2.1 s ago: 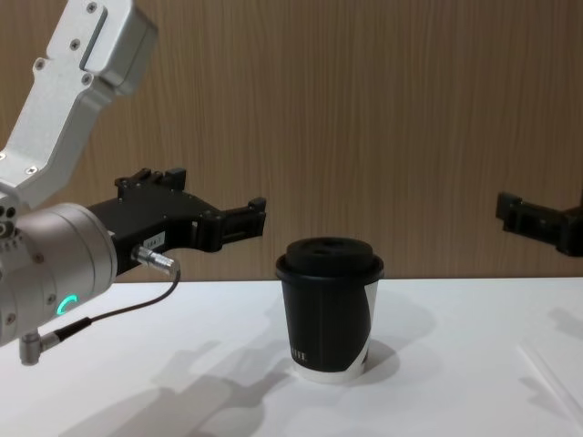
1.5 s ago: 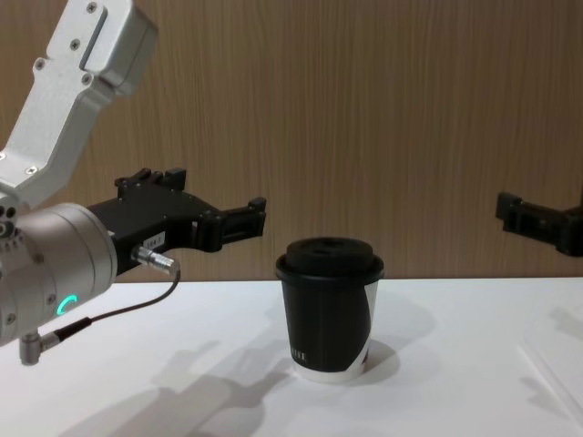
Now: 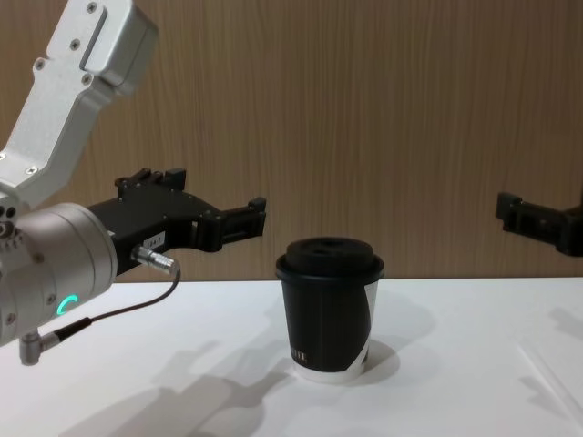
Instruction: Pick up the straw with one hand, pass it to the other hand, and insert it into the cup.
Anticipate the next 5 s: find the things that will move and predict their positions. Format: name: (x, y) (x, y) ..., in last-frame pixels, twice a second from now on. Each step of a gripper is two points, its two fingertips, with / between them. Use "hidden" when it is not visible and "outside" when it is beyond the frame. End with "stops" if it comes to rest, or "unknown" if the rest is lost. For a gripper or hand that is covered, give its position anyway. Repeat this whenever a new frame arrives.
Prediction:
right gripper: (503, 206)/(581, 187) (509, 224)/(581, 208) (515, 242)/(581, 230) (525, 268)/(581, 261) (551, 326)/(581, 328) (568, 370)/(581, 387) (570, 388)/(581, 405) (571, 405)/(581, 423) (572, 420)/(581, 435) outside outside

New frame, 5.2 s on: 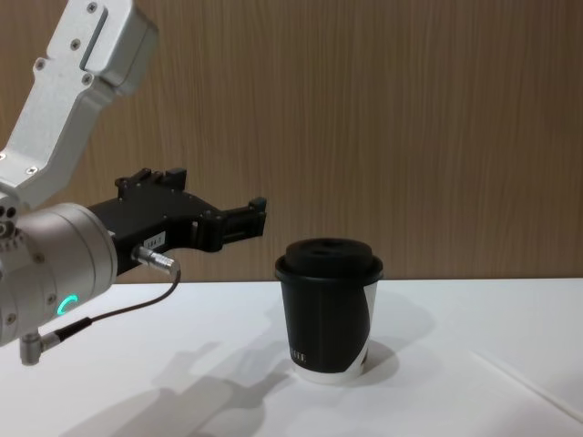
white straw: (568, 412) (570, 411) (575, 371) (575, 289) (552, 194) (510, 102) (471, 63) (436, 30) (421, 20) (414, 18) (412, 17)
left gripper: (260, 210)/(179, 179) (260, 210)/(179, 179) (260, 210)/(179, 179) (260, 210)/(179, 179) (260, 210)/(179, 179) (260, 210)/(179, 179) (260, 210)/(179, 179) (260, 210)/(179, 179) (258, 206)/(177, 176) (248, 183)/(166, 158) (221, 125)/(138, 110)
right gripper: outside outside outside outside (567, 206)/(572, 208) (527, 123)/(532, 121) (483, 79)/(487, 74) (445, 42)/(447, 34) (428, 35)/(430, 26) (421, 33)/(423, 25) (419, 32)/(421, 24)

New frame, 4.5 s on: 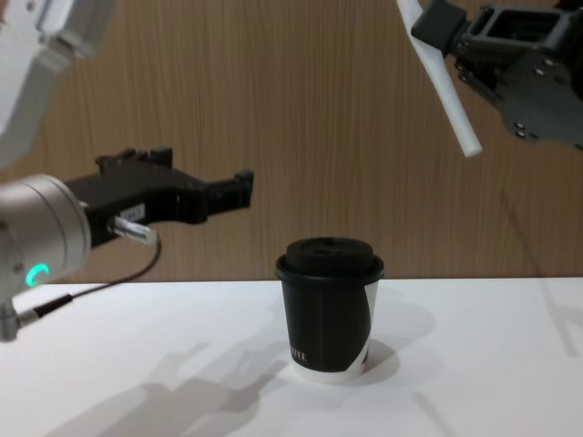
left gripper: (248, 183)/(166, 158) (221, 125)/(138, 110) (203, 82)/(119, 77) (185, 40)/(100, 44) (177, 5)/(93, 16) (211, 2)/(128, 7) (251, 0)/(169, 0) (303, 0)/(222, 0) (339, 0)/(263, 0) (356, 0)/(304, 0) (364, 0)/(340, 0)

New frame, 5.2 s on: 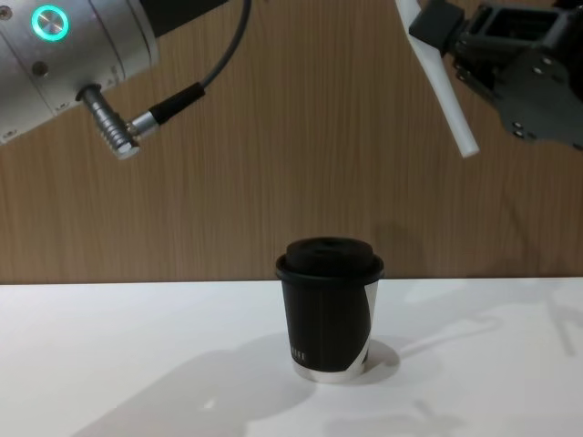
white straw: (412, 18) (410, 18) (400, 18) (382, 24) (326, 39) (279, 33) (279, 56) (279, 80) (285, 96) (300, 102) (322, 108)
left gripper: (363, 0)/(352, 0) (362, 0)/(353, 0) (356, 0)/(347, 0) (345, 0)/(336, 0) (302, 0)/(291, 0) (273, 0)/(263, 0) (281, 8)/(270, 9) (289, 17)/(276, 19) (300, 25)/(286, 27) (315, 32)/(302, 35) (338, 36)/(325, 37)
right gripper: (419, 32)/(421, 24) (418, 32)/(420, 23) (416, 36)/(415, 16) (414, 45)/(404, 0) (417, 57)/(392, 0) stops

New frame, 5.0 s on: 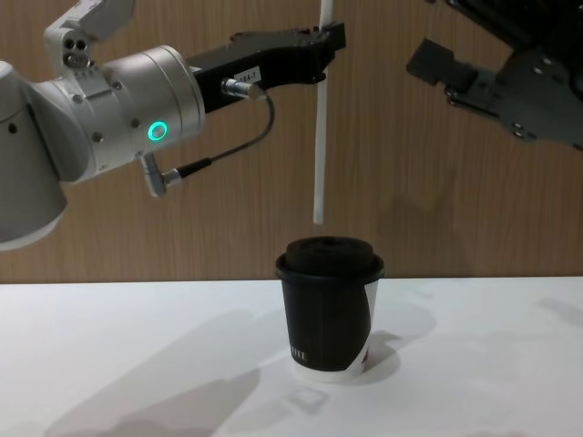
white straw: (322, 108) (345, 118) (355, 128) (350, 121) (343, 115) (335, 115) (335, 118) (334, 121) (334, 125) (334, 131) (336, 138)
left gripper: (338, 36)/(325, 37) (363, 43)/(350, 45) (373, 52)/(361, 55) (367, 43)/(355, 46) (361, 39)/(348, 42) (352, 43)/(340, 45) (352, 46)/(339, 48) (352, 49)/(339, 51) (352, 54)/(340, 56) (352, 60)/(339, 62) (353, 67)/(340, 68)

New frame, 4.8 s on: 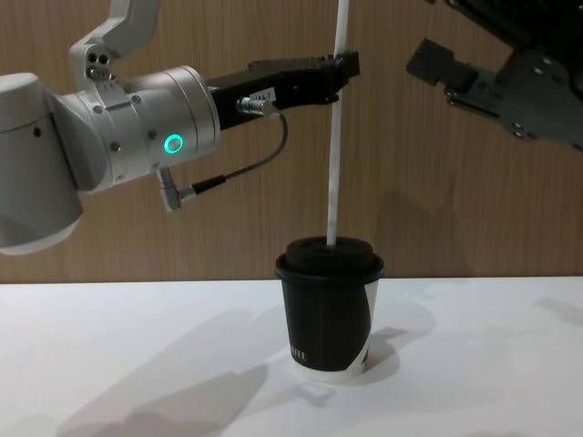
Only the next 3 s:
white straw: (335, 135) (338, 143) (338, 176) (338, 209) (338, 229) stops
left gripper: (353, 64)/(340, 66) (354, 71)/(342, 73) (358, 72)/(324, 73) (362, 72)/(307, 74) (354, 61)/(282, 65) (332, 63)/(256, 70) (326, 77)/(247, 86)
right gripper: (417, 57)/(392, 0) (417, 57)/(392, 0) (417, 57)/(392, 0) (417, 57)/(392, 0) (417, 57)/(392, 0) (422, 68)/(400, 4) (426, 96)/(394, 60)

